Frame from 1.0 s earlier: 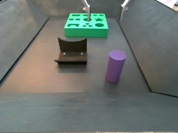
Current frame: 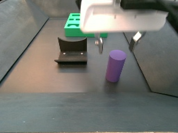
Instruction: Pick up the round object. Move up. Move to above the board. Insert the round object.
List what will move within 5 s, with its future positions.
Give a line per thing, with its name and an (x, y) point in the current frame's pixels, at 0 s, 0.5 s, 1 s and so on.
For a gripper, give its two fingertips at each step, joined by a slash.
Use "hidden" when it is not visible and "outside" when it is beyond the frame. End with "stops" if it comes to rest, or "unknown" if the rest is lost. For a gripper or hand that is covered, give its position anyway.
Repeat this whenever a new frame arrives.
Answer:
purple cylinder: (115, 66) (114, 66) (113, 65) (109, 64) (110, 57) (111, 40) (111, 20) (111, 8) (108, 3) hidden hidden
gripper: (102, 53)/(128, 52) (107, 62)/(123, 61) (108, 60)/(120, 60) (105, 60)/(117, 60) (105, 51)/(118, 50) (105, 34)/(118, 35) (106, 9)/(121, 11) outside outside outside outside

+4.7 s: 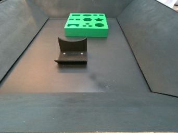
purple cylinder: hidden hidden hidden hidden hidden (87, 4) (85, 6) (86, 9) (87, 10) (87, 12) (86, 17)
gripper: outside outside outside outside outside outside outside (82, 5)/(89, 5) (84, 5)/(90, 5) (83, 6)/(90, 6) (82, 13)/(89, 13)

